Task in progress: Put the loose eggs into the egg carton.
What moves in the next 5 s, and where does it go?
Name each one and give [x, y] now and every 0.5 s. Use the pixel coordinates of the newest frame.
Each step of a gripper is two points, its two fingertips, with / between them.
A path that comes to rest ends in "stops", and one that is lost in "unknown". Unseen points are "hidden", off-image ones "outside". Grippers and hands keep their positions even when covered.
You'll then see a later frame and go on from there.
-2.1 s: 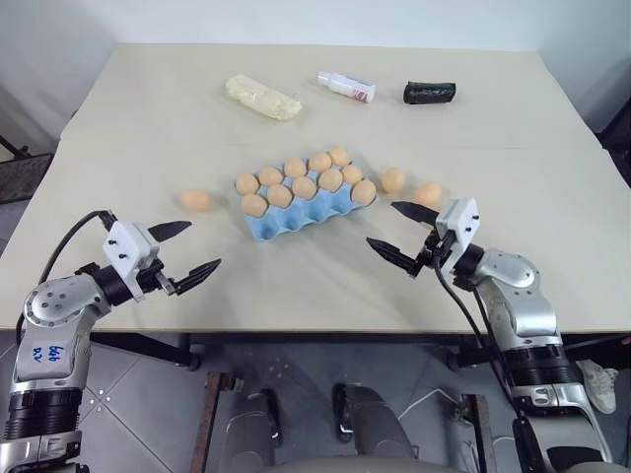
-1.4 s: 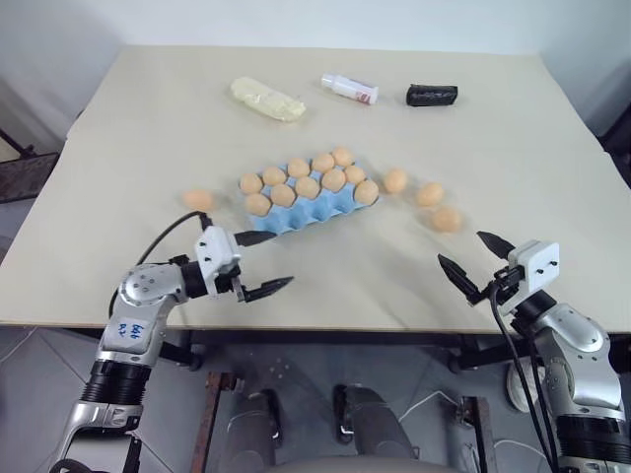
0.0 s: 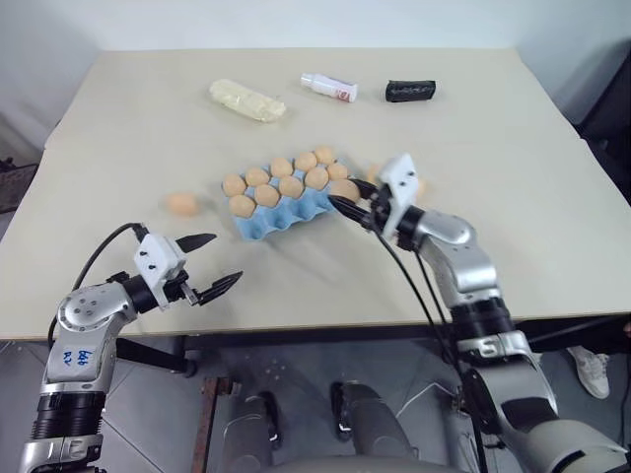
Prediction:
brown egg: [344, 192] [330, 190] [337, 198] [331, 197] [335, 197] [330, 197] [334, 197] [333, 198] [338, 198] [333, 197] [331, 197]
brown egg: [413, 189] [423, 193] [425, 193] [415, 190] [420, 190] [400, 176] [308, 189] [309, 207] [312, 208] [307, 207] [305, 207]
brown egg: [377, 176] [389, 178] hidden [382, 179] [386, 179] [381, 178] [385, 178] [384, 179] [389, 180] [382, 178] [380, 178]
left gripper: [217, 236]/[244, 272] [210, 232]/[239, 268] [223, 230]/[251, 266] [260, 226]/[283, 264] [253, 228]/[277, 264] [233, 225]/[260, 260] [194, 236]/[227, 266] [195, 235]/[228, 266] [213, 233]/[242, 267] [230, 227]/[257, 261] [223, 227]/[252, 260]
right gripper: [327, 196]/[348, 178] [312, 195]/[332, 173] [343, 213]/[370, 182] [417, 236]/[453, 214] [402, 180]/[438, 164] [385, 178]/[410, 166] [290, 194]/[315, 173] [300, 210]/[328, 183] [368, 226]/[399, 198] [392, 204]/[427, 184] [361, 150]/[394, 139]

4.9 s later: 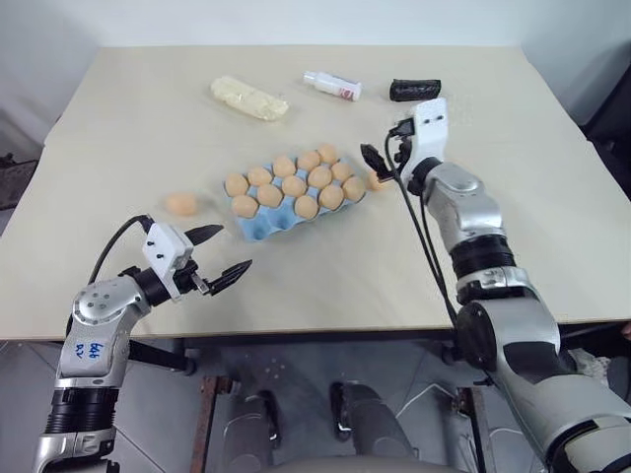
brown egg: [306, 207] [305, 207] [302, 207] [300, 207] hidden hidden [308, 208] [312, 207] [317, 206] stops
brown egg: [380, 178] [383, 175] [374, 166] [364, 156] [263, 202] [280, 216] [282, 217] [287, 216] [291, 214] stops
brown egg: [181, 205] [179, 205] [177, 206] [175, 207] [179, 205] [178, 205] [181, 205] [187, 203] [192, 201] [196, 198] [254, 208]
left gripper: [224, 227]/[252, 260] [218, 228]/[248, 260] [213, 227]/[244, 259] [205, 228]/[238, 259] [170, 237]/[207, 266] [172, 234]/[210, 262] [173, 245]/[208, 273] [177, 221]/[211, 241] [182, 196]/[213, 208] [191, 185]/[214, 193] [256, 193]/[273, 212]
right gripper: [361, 145]/[394, 132] [361, 169]/[393, 166] [354, 164]/[385, 157] [348, 155]/[378, 143] [247, 208]/[273, 189] [256, 218]/[283, 190] [344, 257]/[362, 218] [347, 249]/[367, 210] [350, 240]/[372, 201] [351, 236]/[375, 197] [353, 234]/[377, 195]

